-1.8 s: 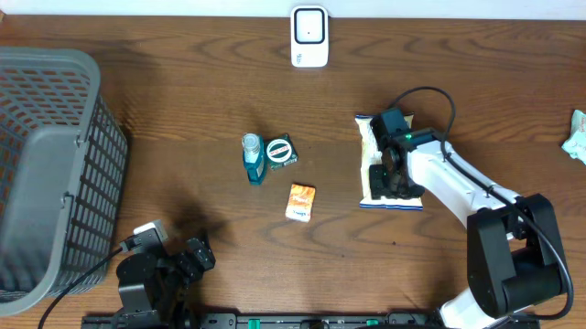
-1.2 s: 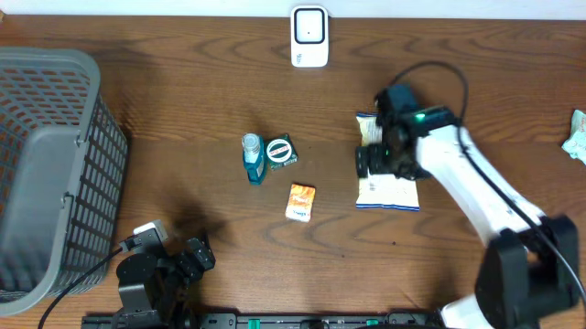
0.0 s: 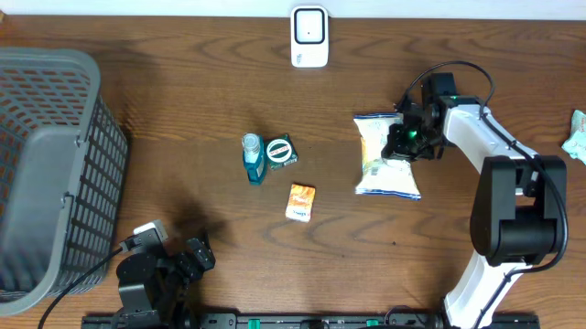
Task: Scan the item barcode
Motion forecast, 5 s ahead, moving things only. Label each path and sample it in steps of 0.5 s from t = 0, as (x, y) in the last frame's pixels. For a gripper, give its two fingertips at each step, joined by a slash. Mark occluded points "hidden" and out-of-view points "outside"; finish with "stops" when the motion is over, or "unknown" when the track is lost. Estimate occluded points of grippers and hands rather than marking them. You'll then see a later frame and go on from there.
white snack bag: (385, 155) (393, 153) (400, 150) (388, 125) (353, 73) (322, 26) (321, 21) (321, 16) (318, 13) (461, 26) (580, 114)
right gripper: (384, 155)/(388, 144) (388, 152)/(395, 145) (392, 149)/(402, 146) (378, 122)/(388, 120) (344, 73)/(354, 71) (313, 27)/(323, 28) (310, 17)/(320, 20) (308, 7)/(316, 12) (303, 4)/(311, 9) (445, 11)/(449, 20) (580, 90)/(584, 80)

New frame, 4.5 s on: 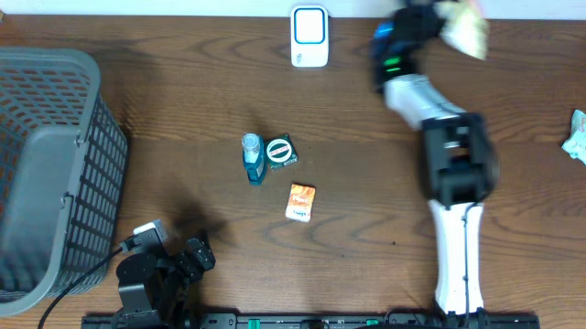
white snack bag: (461, 26) (580, 114) hidden hidden hidden hidden hidden hidden hidden hidden hidden
right gripper: (445, 11)/(449, 20) (580, 90)/(584, 80) (548, 60)/(560, 56) (516, 31)/(536, 32) (483, 2)/(512, 7) (414, 57)/(436, 53) (344, 113)/(361, 99) (275, 168)/(286, 144) (250, 162)/(275, 149) (230, 155)/(266, 153) (231, 146)/(264, 146)

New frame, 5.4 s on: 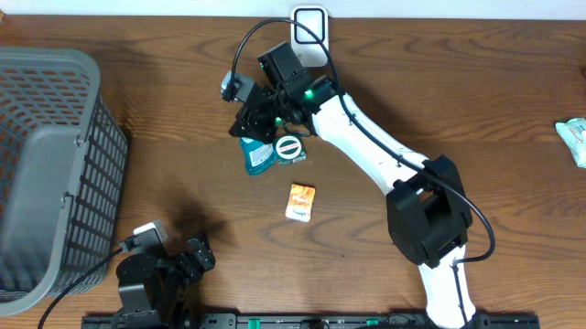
blue mouthwash bottle: (255, 147) (274, 125) (265, 114) (262, 113) (259, 111) (257, 111) (259, 111) (259, 111) (254, 109) (248, 106) (248, 106)
small dark green box with white circle: (289, 149) (316, 137) hidden hidden hidden hidden (320, 136) stops
right gripper: (231, 133)/(264, 135) (256, 117)/(281, 111) (250, 111)/(276, 105) (246, 113)/(274, 105) (242, 113)/(271, 103) (230, 112)/(274, 95) (230, 109)/(278, 95) (233, 112)/(276, 100) (236, 114)/(270, 100) (240, 117)/(265, 102) (245, 131)/(279, 114)

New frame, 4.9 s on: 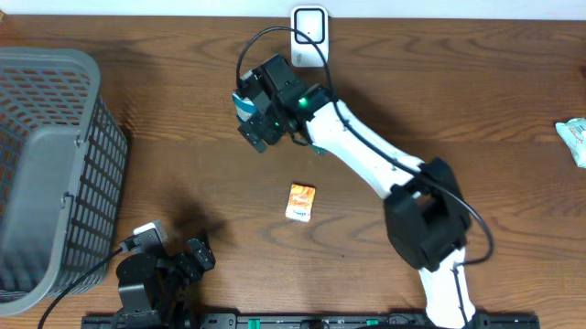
blue mouthwash bottle: (248, 106) (248, 106) (248, 106) (250, 107) (250, 107) (250, 107) (250, 107) (248, 105) (251, 115) (302, 130) (311, 174)
right gripper: (241, 131)/(275, 113) (264, 133)/(295, 119) (242, 139)/(271, 123) (230, 101)/(258, 95) (227, 100)/(257, 94) (226, 102)/(255, 94) (225, 104)/(253, 94) (225, 103)/(251, 94) (233, 111)/(255, 103) (282, 127)/(304, 118) (292, 176)/(312, 161)

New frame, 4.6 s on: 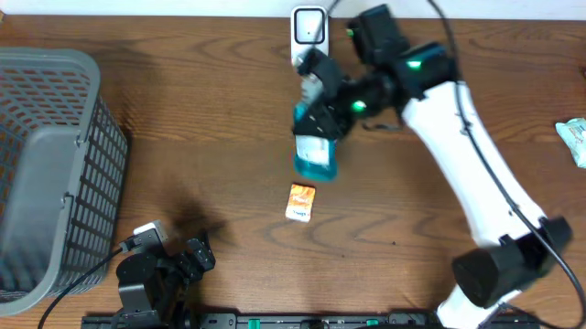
blue mouthwash bottle: (315, 133) (310, 184) (315, 163) (324, 94) (328, 35) (329, 23) (411, 45) (502, 98) (539, 139) (548, 150) (548, 150)
right gripper: (294, 131)/(316, 121) (292, 187)/(311, 172) (300, 164)/(315, 154) (315, 88)/(325, 92) (324, 21)/(325, 42) (325, 7)/(324, 32) (412, 29)/(403, 49) (497, 84)/(504, 93) (500, 110)/(533, 113) (418, 91)/(440, 79) (315, 117)/(315, 94)

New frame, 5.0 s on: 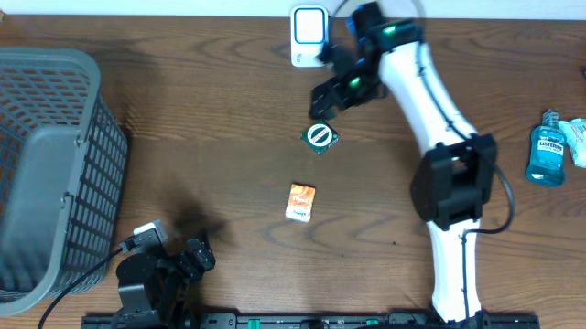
small dark green box with white circle: (320, 136) (320, 136) (320, 136) (321, 141) (324, 151) (309, 144) (296, 115) hidden hidden hidden hidden
right gripper: (315, 116)/(314, 93) (312, 128)/(321, 110) (309, 139)/(328, 127) (308, 147)/(334, 139) (309, 153)/(339, 146) (293, 143)/(325, 142) (283, 90)/(311, 89) (288, 35)/(314, 33) (293, 22)/(319, 20) (321, 23)/(347, 21) (410, 53)/(436, 54)

